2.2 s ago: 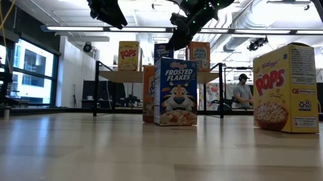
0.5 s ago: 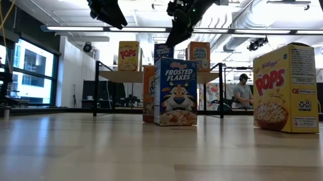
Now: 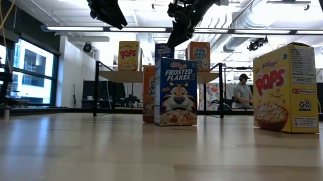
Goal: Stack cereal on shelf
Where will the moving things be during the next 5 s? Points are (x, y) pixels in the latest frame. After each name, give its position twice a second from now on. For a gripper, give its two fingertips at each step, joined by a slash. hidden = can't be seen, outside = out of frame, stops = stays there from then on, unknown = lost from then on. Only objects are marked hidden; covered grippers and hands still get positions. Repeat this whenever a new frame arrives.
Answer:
robot's left gripper: (122, 28)/(126, 26) (122, 28)/(126, 26) (122, 28)/(126, 26) (122, 28)/(126, 26) (122, 28)/(126, 26) (119, 30)/(122, 26) (105, 28)/(107, 24) (105, 26)/(106, 22) stops
robot's right gripper: (167, 45)/(170, 48) (173, 39)/(173, 43) (190, 35)/(186, 42) (203, 31)/(196, 40) (204, 48)/(199, 53) (197, 36)/(194, 44) (182, 30)/(180, 37) (172, 41)/(169, 47) (167, 51)/(165, 57) (166, 57)/(163, 63) (167, 59)/(164, 65)

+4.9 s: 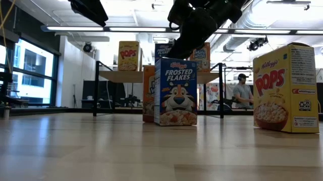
orange Mini-Wheats cereal box: (161, 94) (161, 94) (161, 94) (161, 94) (161, 94) (165, 74) (185, 56) (199, 42) (203, 40) (203, 46) (201, 52)
robot's right gripper: (167, 59)/(164, 64) (169, 62)/(166, 67) (169, 69)/(166, 73) (170, 71)/(167, 75) (169, 72)/(167, 75) (174, 54)/(172, 57) (195, 36)/(193, 40) (205, 22)/(202, 25) (211, 23)/(208, 26) (207, 38)/(203, 41) (207, 42)/(204, 45)

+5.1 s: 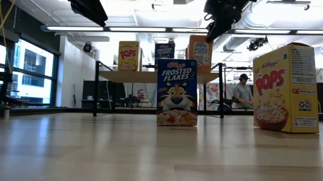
robot's right gripper: (207, 42)/(204, 44) (207, 43)/(205, 45) (207, 43)/(204, 45) (208, 41)/(204, 44) (210, 34)/(207, 36) (219, 28)/(218, 32) (232, 24)/(237, 32) (249, 26)/(259, 36) (263, 22)/(278, 34) (270, 17)/(288, 31) (272, 22)/(291, 36)

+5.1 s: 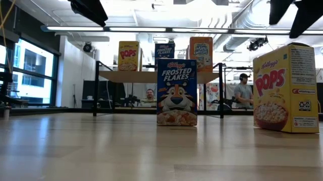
yellow Pops cereal box: (286, 89) (286, 89) (286, 89) (286, 89) (283, 82) (278, 73) (273, 64) (248, 55) (220, 47) (192, 45) (168, 45)
robot's right gripper: (271, 28)/(291, 40) (272, 44)/(293, 53) (267, 64)/(294, 73) (266, 65)/(288, 72) (267, 65)/(282, 71) (269, 63)/(283, 68) (260, 46)/(272, 51) (236, 36)/(245, 40) (213, 32)/(220, 36) (189, 28)/(193, 33) (170, 29)/(171, 33)

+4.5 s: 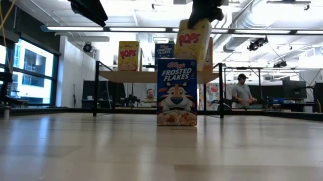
yellow Pops cereal box: (192, 45) (168, 45) (168, 65) (169, 79) (169, 86) (169, 91) (169, 96) stops
robot's right gripper: (189, 28)/(193, 33) (170, 29)/(171, 33) (168, 49)/(168, 53) (167, 66)/(167, 68) (166, 72)/(167, 73) (166, 75)/(167, 77) (166, 76)/(168, 78) (175, 51)/(176, 53) (214, 24)/(214, 29) (250, 31)/(245, 37) (257, 40)/(251, 45)

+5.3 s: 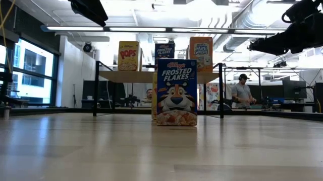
robot's left gripper: (105, 26)/(107, 21) (105, 26)/(107, 21) (105, 26)/(107, 21) (105, 26)/(107, 21) (105, 26)/(107, 21) (105, 26)/(107, 21) (105, 26)/(107, 21) (108, 24)/(104, 24) (122, 15)/(119, 14) (141, 21)/(140, 21) (157, 30)/(156, 32)
robot's right gripper: (258, 44)/(252, 48) (259, 50)/(253, 53) (259, 51)/(254, 59) stops

